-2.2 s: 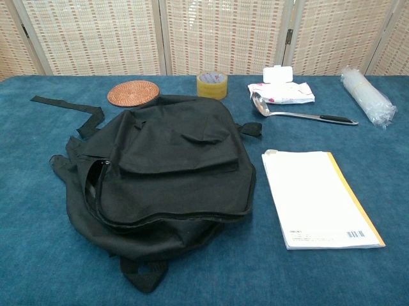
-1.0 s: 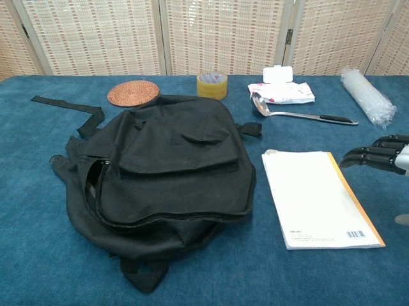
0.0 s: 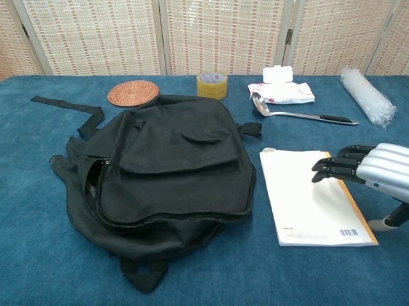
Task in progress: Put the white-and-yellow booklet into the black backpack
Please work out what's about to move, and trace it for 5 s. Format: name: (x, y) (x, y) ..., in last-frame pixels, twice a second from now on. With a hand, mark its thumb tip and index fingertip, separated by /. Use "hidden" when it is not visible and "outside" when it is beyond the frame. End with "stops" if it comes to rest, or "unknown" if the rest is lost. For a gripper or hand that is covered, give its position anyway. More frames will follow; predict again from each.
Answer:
white-and-yellow booklet: (313, 199) (288, 186) (263, 180) (259, 180) (258, 177) (274, 165) (321, 114) (360, 41) (362, 53) (363, 59) (366, 60)
left robot hand: outside outside outside outside outside outside (9, 132)/(38, 97) (77, 168)/(113, 140) (116, 212)/(155, 181) (135, 224)/(168, 195) (148, 219)/(175, 194)
right robot hand: (367, 224)/(313, 181) (335, 203)/(302, 171) (297, 193)/(271, 171) (290, 197)/(260, 172) (287, 192)/(276, 182) (309, 174)/(302, 167) (353, 113)/(352, 104) outside outside outside outside

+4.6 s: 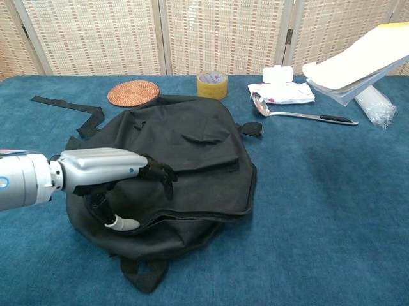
white-and-yellow booklet: (364, 61) (366, 60) (360, 61) (341, 79) (281, 129) (192, 171) (172, 177) (162, 175) (158, 170) (164, 171) (170, 174)
black backpack: (160, 178) (161, 178) (161, 178) (161, 173) (162, 164) (162, 159) (161, 157) (161, 156) (161, 155) (161, 156) (161, 166)
left robot hand: (139, 224)/(171, 198) (151, 216)/(177, 193) (161, 181)/(177, 159) (165, 114)/(170, 95) (167, 76)/(168, 63) (167, 66)/(168, 55) (163, 63)/(163, 51) (161, 61)/(161, 49) (158, 61)/(158, 49) (152, 64)/(154, 52) (145, 74)/(153, 56)
right robot hand: outside outside outside outside outside (254, 142)/(253, 131) (216, 158)/(214, 150) (199, 164)/(195, 156) (193, 162)/(187, 155) (207, 165)/(188, 135) (258, 171)/(217, 116)

